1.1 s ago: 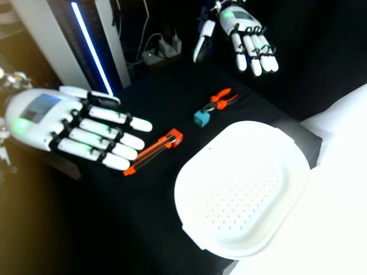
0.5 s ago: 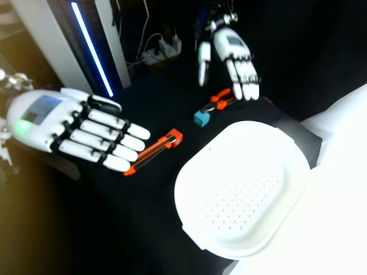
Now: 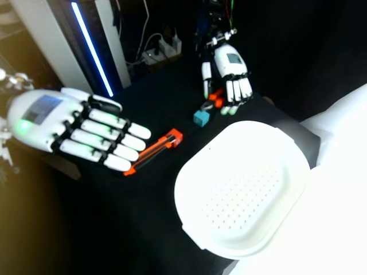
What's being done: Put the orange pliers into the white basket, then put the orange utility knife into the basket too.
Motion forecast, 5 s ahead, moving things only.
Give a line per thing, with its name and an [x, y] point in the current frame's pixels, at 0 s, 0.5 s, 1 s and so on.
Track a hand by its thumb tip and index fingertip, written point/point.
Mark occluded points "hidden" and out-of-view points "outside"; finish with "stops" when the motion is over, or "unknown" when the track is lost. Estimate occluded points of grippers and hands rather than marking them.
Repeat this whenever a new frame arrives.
orange pliers: [220, 100] [231, 107] [242, 114] [249, 133] [240, 153] [229, 162] [229, 162] [229, 162] [228, 163] [230, 165] [233, 168]
orange utility knife: [149, 155] [149, 155] [149, 155] [149, 155] [149, 155] [149, 155] [149, 155] [147, 153] [146, 146] [166, 148] [186, 151]
left robot hand: [120, 109]/[150, 135] [122, 109]/[153, 132] [124, 108]/[157, 129] [126, 109]/[160, 127] [126, 110]/[161, 127] [127, 116]/[161, 136] [134, 128]/[165, 154] [149, 134]/[174, 157] [171, 125]/[173, 150] [188, 130]/[196, 150] [205, 135]/[218, 150]
right robot hand: [206, 97]/[223, 113] [218, 109]/[235, 121] [230, 121]/[247, 130] [237, 140]/[254, 152] [228, 143]/[259, 167] [215, 113]/[261, 135] [212, 63]/[259, 63] [215, 54]/[269, 48] [220, 51]/[274, 45] [219, 51]/[273, 46] [218, 51]/[271, 47]

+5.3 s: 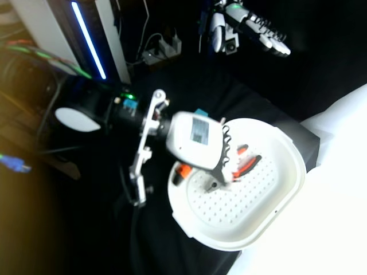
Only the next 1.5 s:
orange utility knife: [198, 152] [207, 156] [216, 160] [221, 162]
left robot hand: [215, 137]/[232, 150] [182, 113]/[208, 123] [149, 88]/[184, 95] [129, 73]/[170, 79]
right robot hand: [217, 51]/[270, 47] [217, 48]/[271, 41] [216, 45]/[272, 35] [216, 43]/[272, 31]

